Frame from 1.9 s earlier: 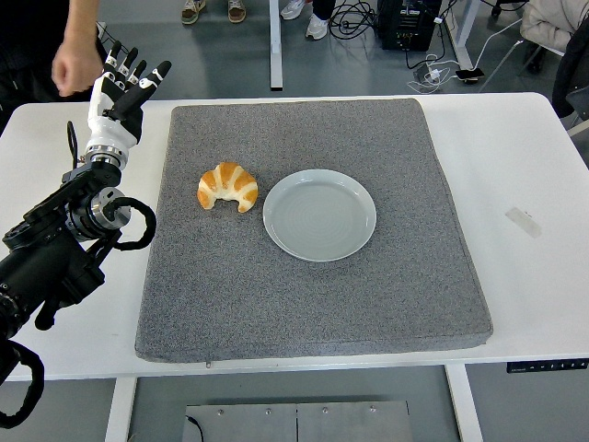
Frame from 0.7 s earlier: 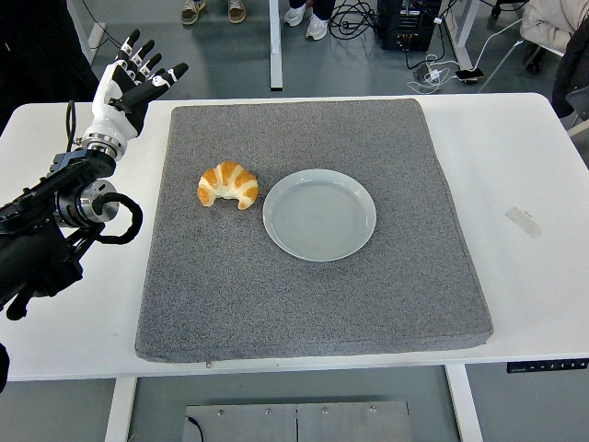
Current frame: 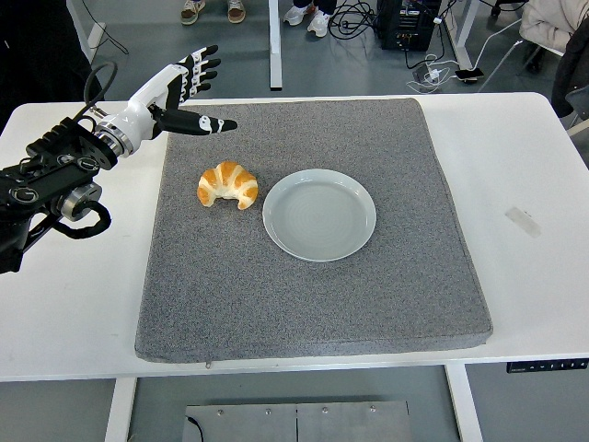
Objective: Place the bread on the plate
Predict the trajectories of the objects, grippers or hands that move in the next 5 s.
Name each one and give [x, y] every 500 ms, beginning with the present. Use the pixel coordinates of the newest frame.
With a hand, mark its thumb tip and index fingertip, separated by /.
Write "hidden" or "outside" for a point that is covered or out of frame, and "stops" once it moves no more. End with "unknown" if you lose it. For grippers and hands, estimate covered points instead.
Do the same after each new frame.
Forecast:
croissant: [227, 184] [227, 184] [227, 184] [227, 184] [227, 184] [227, 184] [227, 184] [227, 183] [224, 173] [234, 148] [270, 137]
white and black robot hand: [236, 124]/[217, 47] [226, 175]/[234, 95] [215, 188]/[237, 110] [226, 198]/[256, 125] [224, 199]/[256, 128] [225, 203]/[256, 133] [229, 206]/[259, 145] [229, 200]/[255, 157] [227, 188]/[249, 158] [238, 163]/[259, 135] [273, 150]/[299, 123]

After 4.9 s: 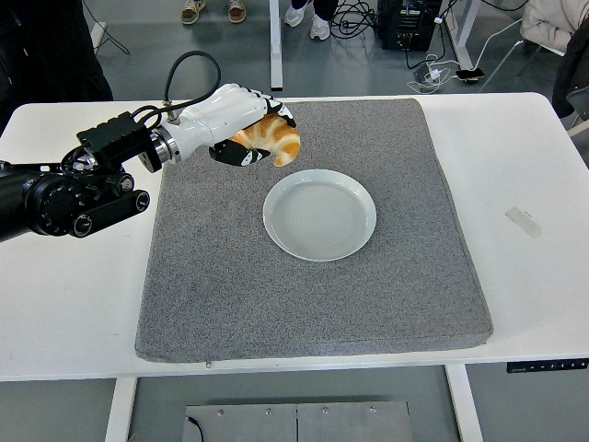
croissant: [266, 139] [278, 131] [299, 155] [315, 178] [315, 199] [306, 214] [302, 215] stops
white and black robot hand: [270, 153]/[295, 125] [281, 145]/[309, 117] [300, 167]/[329, 142] [315, 189]/[346, 166] [315, 210]/[344, 188] [305, 224]/[333, 202] [300, 228]/[340, 189] [301, 242]/[357, 185] [280, 187]/[325, 114] [223, 107]/[213, 48] [167, 42]/[116, 0]

